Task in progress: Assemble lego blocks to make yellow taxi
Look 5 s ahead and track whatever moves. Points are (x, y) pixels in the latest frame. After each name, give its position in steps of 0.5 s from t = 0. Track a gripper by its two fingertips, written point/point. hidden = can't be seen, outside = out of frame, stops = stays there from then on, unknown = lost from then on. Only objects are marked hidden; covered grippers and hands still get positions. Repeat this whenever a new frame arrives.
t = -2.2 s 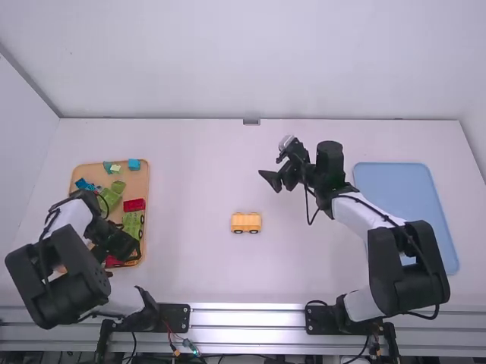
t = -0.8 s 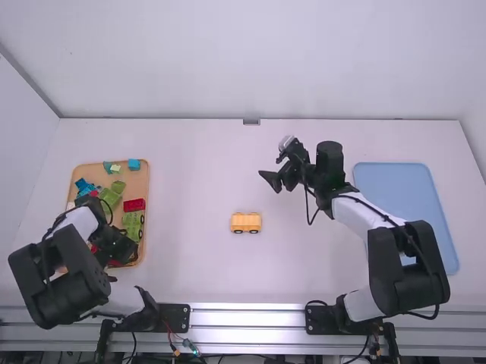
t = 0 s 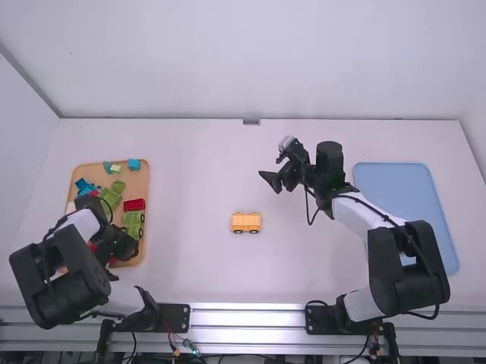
yellow lego brick: hidden hidden hidden (121, 258) (119, 259) (118, 260) (117, 260) hidden hidden (194, 162) (209, 168)
robot's left gripper: (136, 255)/(126, 248) (140, 250)/(129, 244) (138, 250)/(132, 246) (138, 253)/(128, 247) (137, 253)/(129, 248) (134, 255)/(127, 251) (134, 255)/(128, 251) (122, 239)/(118, 232) (108, 172)/(109, 164) (195, 166)/(199, 170) (235, 184)/(236, 193)
robot's right gripper: (260, 172)/(278, 150) (260, 172)/(278, 150) (260, 172)/(278, 150) (260, 172)/(278, 150) (260, 173)/(278, 151) (260, 173)/(278, 151) (260, 173)/(278, 151) (260, 172)/(278, 151) (255, 167)/(273, 145) (249, 173)/(258, 151) (246, 189)/(245, 167)

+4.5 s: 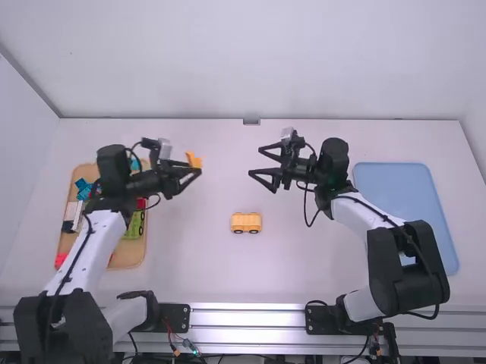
yellow lego brick: (194, 162) (209, 168) (224, 174) (238, 178) (245, 174) (251, 172) (244, 185) (219, 208) (215, 222) stops
robot's left gripper: (195, 166)/(199, 170) (235, 184)/(236, 193) (239, 182)/(239, 190) (239, 184)/(239, 191) (239, 181)/(239, 194) (222, 170)/(237, 189) (186, 157)/(212, 169) (119, 184)/(152, 180) (111, 193)/(144, 187) (111, 194)/(144, 187) (141, 183)/(171, 190)
robot's right gripper: (249, 173)/(258, 151) (246, 189)/(245, 167) (239, 192)/(238, 173) (234, 190)/(233, 175) (233, 184)/(233, 176) (256, 168)/(261, 165) (240, 180)/(246, 176) (208, 207)/(211, 200) (209, 224)/(211, 217) (207, 232)/(212, 205) (212, 196)/(224, 169)

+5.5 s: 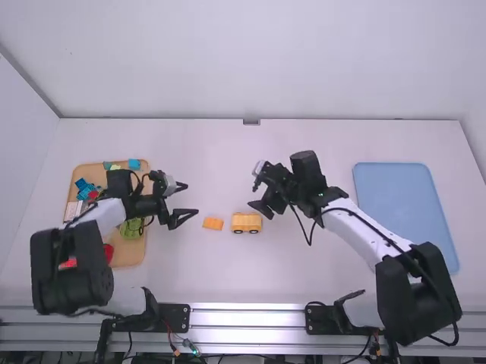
yellow lego brick: (213, 224) (213, 224) (213, 224) (213, 224) (219, 220) (225, 216) (232, 213) (236, 215) (238, 218) (244, 222) (244, 222)
robot's left gripper: (187, 186)/(198, 210) (217, 211)/(214, 234) (213, 218)/(212, 230) (213, 220)/(213, 231) (213, 220)/(214, 228) (219, 207)/(220, 216) (232, 209)/(232, 218) (235, 212)/(235, 221) (238, 215)/(239, 223) (245, 219)/(245, 227) (245, 218)/(245, 227)
robot's right gripper: (248, 202)/(262, 175) (256, 214)/(268, 187) (256, 213)/(267, 186) (253, 215)/(264, 188) (254, 218)/(264, 189) (254, 231)/(257, 201) (248, 235)/(250, 206) (247, 235)/(248, 212) (244, 233)/(244, 216) stops

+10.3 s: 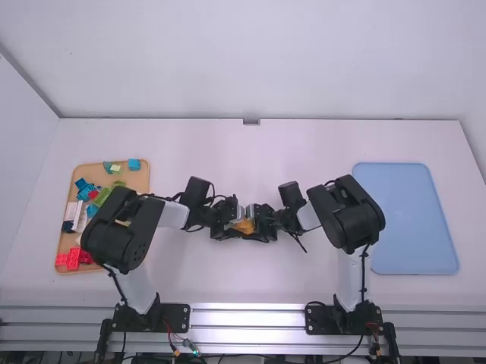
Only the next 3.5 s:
yellow lego brick: (242, 224) (258, 204) (319, 185) (394, 190) (393, 212) (394, 211) stops
yellow wheeled lego base: (245, 227) (260, 208) (320, 191) (393, 195) (391, 215) stops
robot's left gripper: (244, 217)/(245, 234) (217, 186)/(225, 215) (177, 164)/(196, 184) (170, 159)/(192, 176) (166, 154)/(193, 167) (153, 150)/(187, 167) (152, 182)/(176, 188) (153, 209)/(165, 209)
robot's right gripper: (244, 236)/(243, 220) (244, 236)/(243, 219) (317, 181)/(331, 169) (388, 198)/(406, 201) (375, 194)/(407, 200) (363, 170)/(401, 168) (344, 180)/(370, 180) (338, 209)/(351, 209)

